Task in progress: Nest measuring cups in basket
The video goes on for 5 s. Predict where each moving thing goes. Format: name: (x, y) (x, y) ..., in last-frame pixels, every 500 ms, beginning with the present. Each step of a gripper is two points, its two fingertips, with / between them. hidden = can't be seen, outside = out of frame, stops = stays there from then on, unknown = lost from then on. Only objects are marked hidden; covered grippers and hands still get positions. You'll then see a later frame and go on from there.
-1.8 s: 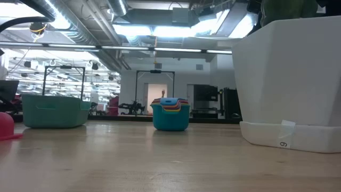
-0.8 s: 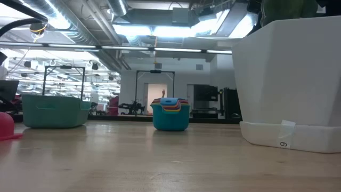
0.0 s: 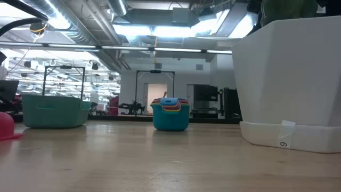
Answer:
pink measuring cup: (2, 127) (3, 126) (107, 67) hidden hidden hidden hidden hidden hidden hidden hidden
robot's left gripper: outside outside (41, 102)/(38, 96) (153, 21)/(155, 13) outside outside outside outside outside outside outside
robot's right gripper: (243, 48)/(242, 51) (243, 48)/(242, 51) (243, 48)/(241, 51) (232, 26)/(230, 27) outside outside outside outside outside outside outside

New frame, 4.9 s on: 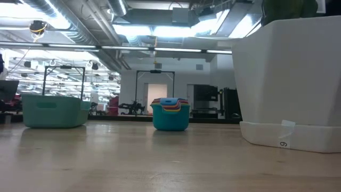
pink measuring cup: hidden hidden hidden (174, 3) (169, 22) (172, 72) (173, 84) (171, 90) (173, 96) (175, 100) (175, 101)
robot's left gripper: outside outside outside (155, 25)/(155, 22) (136, 43)/(135, 40) stops
robot's right gripper: outside outside outside outside (168, 29)/(168, 30) (171, 83)/(172, 84) (176, 93)/(177, 93) (177, 99)/(178, 99) (175, 100)/(178, 102) (173, 97)/(179, 101) (178, 80)/(183, 84)

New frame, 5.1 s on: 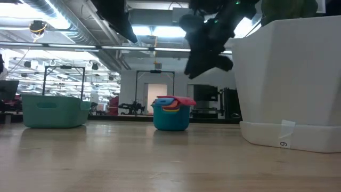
blue measuring cup: (168, 106) (168, 106) (168, 106) (168, 106) (170, 106) (176, 106) stops
robot's left gripper: (137, 41)/(136, 38) (135, 37)/(134, 33) (134, 72)/(134, 67) (134, 93)/(135, 89) (157, 114)/(160, 113) (165, 108)/(169, 106) (160, 113)/(164, 111) (155, 117)/(158, 116) stops
robot's right gripper: (185, 76)/(189, 80) (205, 93)/(208, 95) (205, 103)/(208, 105) (203, 112)/(206, 114) (196, 112)/(199, 114) (191, 106)/(193, 109) (191, 105)/(193, 108) (225, 66)/(226, 70) (294, 45)/(294, 50) (304, 33)/(302, 41) (297, 36)/(298, 48)

